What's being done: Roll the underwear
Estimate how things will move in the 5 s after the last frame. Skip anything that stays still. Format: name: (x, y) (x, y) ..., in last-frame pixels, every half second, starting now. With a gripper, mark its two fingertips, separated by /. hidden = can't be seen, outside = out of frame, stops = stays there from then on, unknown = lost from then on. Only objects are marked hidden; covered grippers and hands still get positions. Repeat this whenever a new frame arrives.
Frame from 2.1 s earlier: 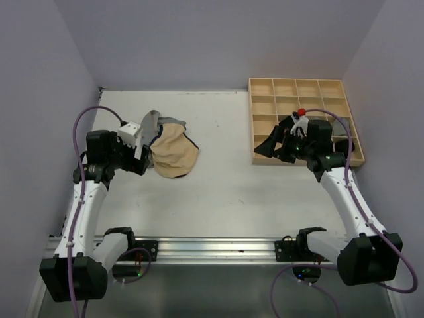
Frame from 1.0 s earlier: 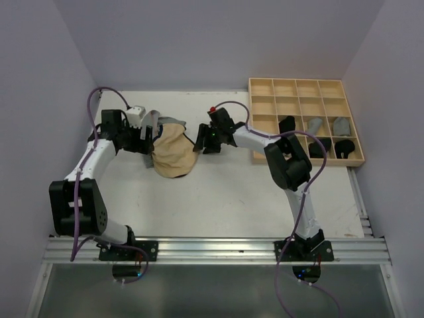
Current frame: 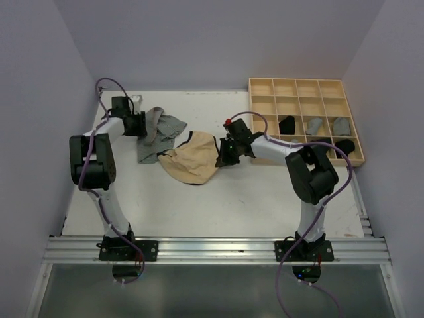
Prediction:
beige underwear with dark trim: (191, 159) (197, 167) (192, 180) (192, 181) (192, 181) (193, 180) (193, 180) (193, 180) (193, 178) (191, 164) (189, 147)
robot's left gripper: (138, 133)/(146, 133) (161, 113)/(173, 119) (156, 128)/(168, 131) (147, 138)/(159, 143) (151, 160)/(160, 163) (158, 162)/(165, 164) (158, 160)/(163, 159) (161, 158)/(165, 158) (165, 159)/(166, 159) (155, 142)/(155, 142) (150, 124)/(150, 124)
robot's right gripper: (217, 166)/(217, 166) (222, 174)/(222, 174) (199, 197)/(207, 196) (209, 152)/(215, 152) (210, 156)/(217, 156) (208, 154)/(216, 154) (210, 151)/(213, 151) (209, 151)/(209, 151) (210, 150)/(210, 150) (220, 134)/(220, 134) (217, 109)/(217, 109)

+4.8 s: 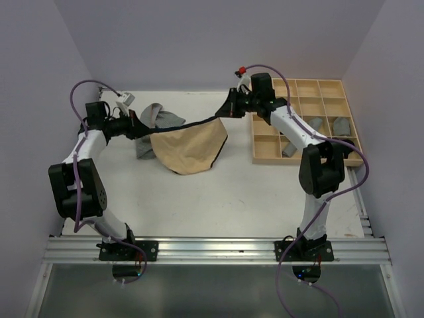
beige underwear with dark trim: (189, 146) (190, 150) (192, 164) (192, 168) (192, 168) (192, 168) (191, 168) (190, 170) stops
robot's left gripper: (152, 131)/(152, 131) (152, 154)/(154, 157) (151, 166)/(157, 179) (163, 167)/(168, 174) (161, 161)/(166, 169) (162, 165)/(164, 174) (161, 173)/(161, 174) (157, 176)/(157, 176) (151, 177)/(151, 177) (156, 161)/(158, 169) (161, 157)/(165, 164)
robot's right gripper: (216, 115)/(216, 115) (222, 146)/(228, 145) (224, 162)/(225, 162) (223, 180)/(223, 180) (223, 180)/(224, 180) (223, 180)/(224, 180) (223, 180)/(224, 180) (224, 180)/(225, 179) (225, 179)/(225, 179) (226, 172)/(230, 171) (228, 169)/(231, 168)

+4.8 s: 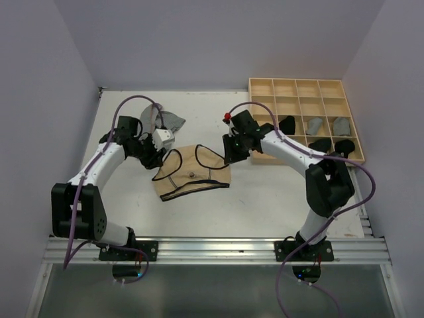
robot's left gripper: (159, 157)/(163, 164) (161, 165)/(166, 170) (161, 166)/(165, 171) (162, 166)/(166, 171) (174, 165)/(178, 173) (185, 180)/(188, 189) (189, 183)/(191, 188) (190, 185)/(190, 185) (189, 191)/(190, 191) (186, 182)/(187, 190) (168, 182)/(171, 190)
robot's right gripper: (226, 163)/(230, 162) (226, 175)/(230, 174) (229, 179)/(229, 179) (233, 180)/(234, 180) (222, 171)/(223, 171) (222, 177)/(223, 176) (222, 177)/(223, 177) (222, 177)/(223, 177) (222, 177)/(223, 177) (224, 174)/(226, 174) (229, 181)/(232, 181)

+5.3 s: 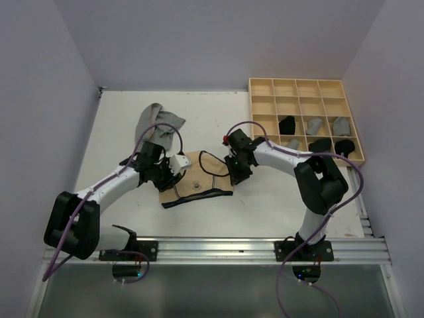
beige underwear with dark trim: (196, 179) (196, 179) (195, 176) (197, 175) (197, 174) (197, 174) (196, 177) (191, 179) (187, 180) stops
robot's left gripper: (168, 179)/(172, 187) (168, 174)/(172, 181) (168, 170)/(172, 175) (169, 170)/(173, 175) (167, 166)/(171, 171) (166, 170)/(171, 177) (161, 184)/(163, 190) (176, 197)/(177, 207) (181, 176)/(183, 187) (175, 189)/(176, 199) (189, 186)/(190, 198)
robot's right gripper: (232, 184)/(235, 183) (233, 184)/(234, 184) (230, 177)/(233, 176) (222, 181)/(227, 180) (234, 183)/(237, 182) (228, 173)/(232, 172) (227, 180)/(229, 179) (211, 155)/(213, 154) (215, 158)/(218, 157) (209, 164)/(211, 163) (215, 160)/(219, 159)

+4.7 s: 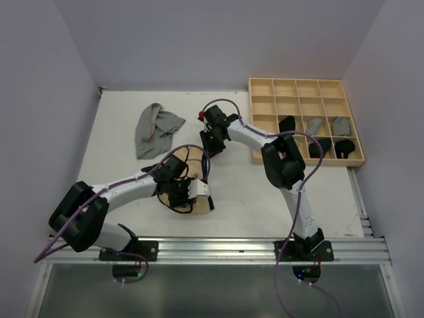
beige underwear with dark trim: (187, 182) (187, 182) (187, 182) (187, 178) (187, 174) (187, 172) (187, 172) (188, 172) (189, 172) (188, 172) (184, 171)
robot's left gripper: (186, 195)/(186, 205) (181, 159)/(185, 170) (162, 163)/(166, 168) (164, 173)/(167, 172) (164, 160)/(167, 160) (169, 168)/(168, 167) (167, 164)/(165, 161) (144, 138)/(156, 144) (129, 115)/(147, 123) (165, 164)/(166, 164) (166, 169)/(166, 169)
robot's right gripper: (207, 158)/(210, 157) (215, 155)/(218, 154) (196, 164)/(198, 165) (189, 166)/(192, 167) (196, 155)/(199, 158) (194, 165)/(197, 167) (194, 165)/(197, 167) (198, 160)/(202, 162) (200, 155)/(212, 154) (210, 166)/(212, 166) (202, 168)/(204, 168)

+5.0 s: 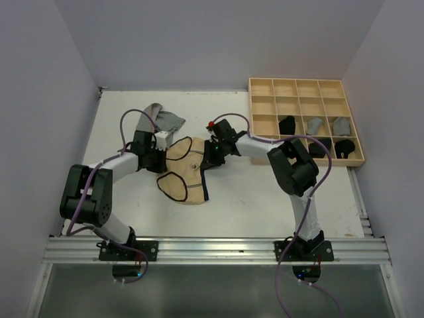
beige underwear with dark trim: (184, 171) (185, 171) (186, 171) (184, 171) (183, 170) (183, 171) (194, 175) (198, 177) (194, 184) (191, 188) (191, 188)
robot's left gripper: (166, 169)/(166, 169) (167, 164)/(170, 165) (171, 171)/(175, 173) (179, 130)/(188, 137) (165, 153)/(173, 157) (151, 149)/(161, 153) (143, 141)/(153, 144) (142, 129)/(153, 135) (146, 141)/(156, 148) (159, 141)/(167, 147) (184, 148)/(188, 153)
robot's right gripper: (202, 168)/(204, 168) (195, 163)/(198, 163) (196, 172)/(199, 172) (203, 141)/(207, 141) (201, 157)/(204, 158) (195, 171)/(198, 171) (209, 176)/(213, 175) (195, 157)/(199, 156) (179, 174)/(182, 173) (197, 145)/(204, 143) (213, 156)/(221, 155)

